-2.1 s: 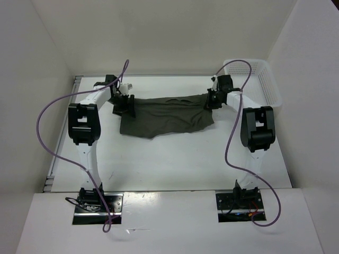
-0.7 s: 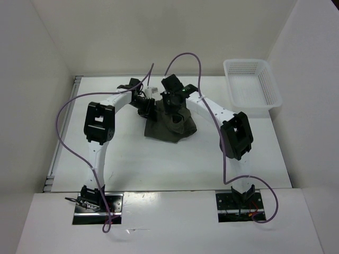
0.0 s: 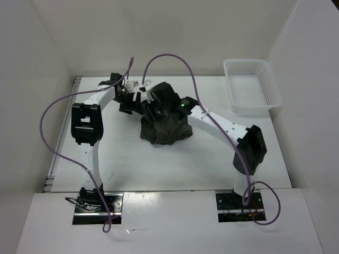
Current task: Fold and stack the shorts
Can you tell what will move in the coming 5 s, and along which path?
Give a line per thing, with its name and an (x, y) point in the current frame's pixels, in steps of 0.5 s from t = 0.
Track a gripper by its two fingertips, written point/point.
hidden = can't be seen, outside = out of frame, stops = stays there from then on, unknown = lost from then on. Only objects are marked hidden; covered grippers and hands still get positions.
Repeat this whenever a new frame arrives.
dark olive shorts: (165, 125) (166, 125) (166, 125) (166, 124) (162, 121) (161, 119) (160, 116) (159, 114) stops
robot's left gripper: (132, 114)/(142, 114) (134, 110)/(145, 110) (142, 119)/(149, 119) (149, 120)/(150, 120) (149, 108)/(150, 108) (150, 106)/(151, 107) (151, 100)/(152, 100) (153, 97)/(156, 98) (143, 94)/(155, 96) (136, 82)/(150, 85) (144, 109)/(154, 111)
robot's right gripper: (146, 118)/(151, 115) (152, 125)/(160, 120) (161, 112)/(169, 108) (156, 117)/(163, 110) (155, 116)/(161, 108) (154, 107)/(160, 100) (156, 102)/(156, 102) (155, 99)/(155, 99) (155, 96)/(162, 90) (169, 89)/(179, 85) (171, 128)/(180, 127)

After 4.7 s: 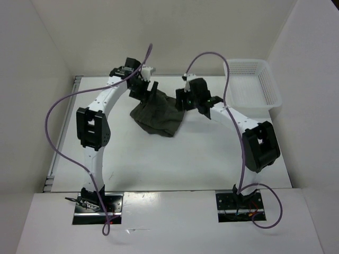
dark olive shorts: (158, 114) (157, 113) (151, 109) (150, 108) (151, 109) (157, 117) (163, 126) (160, 126) (159, 125) (159, 125) (154, 121)
robot's left gripper: (142, 100)/(155, 103) (148, 109)/(150, 109) (141, 105)/(141, 105) (144, 106)/(144, 106) (143, 106)/(143, 106) (145, 118)/(145, 118) (149, 124)/(149, 124) (141, 111)/(150, 113) (150, 107)/(159, 108) (153, 110)/(153, 110) (146, 107)/(146, 107)
robot's right gripper: (175, 106)/(185, 104) (168, 128)/(177, 128) (165, 128)/(175, 130) (159, 121)/(168, 124) (164, 125)/(164, 125) (178, 128)/(178, 128) (189, 139)/(193, 137) (191, 129)/(196, 126) (192, 126)/(198, 123) stops

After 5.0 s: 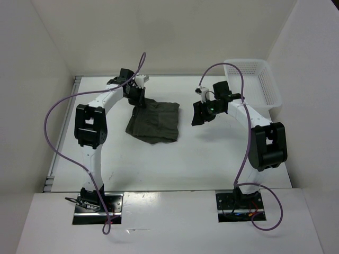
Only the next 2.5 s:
dark olive shorts: (154, 121) (151, 121) (143, 118) stops
robot's left gripper: (146, 108)/(146, 108) (142, 110)/(142, 110) (126, 104)/(140, 106) (93, 86)/(111, 87) (49, 113)/(69, 108) (47, 118)/(68, 113)
robot's right gripper: (192, 124)/(198, 121) (192, 123)/(199, 120) (193, 121)/(199, 118) (202, 109)/(211, 103) (212, 105)/(225, 99) (213, 105)/(226, 99)

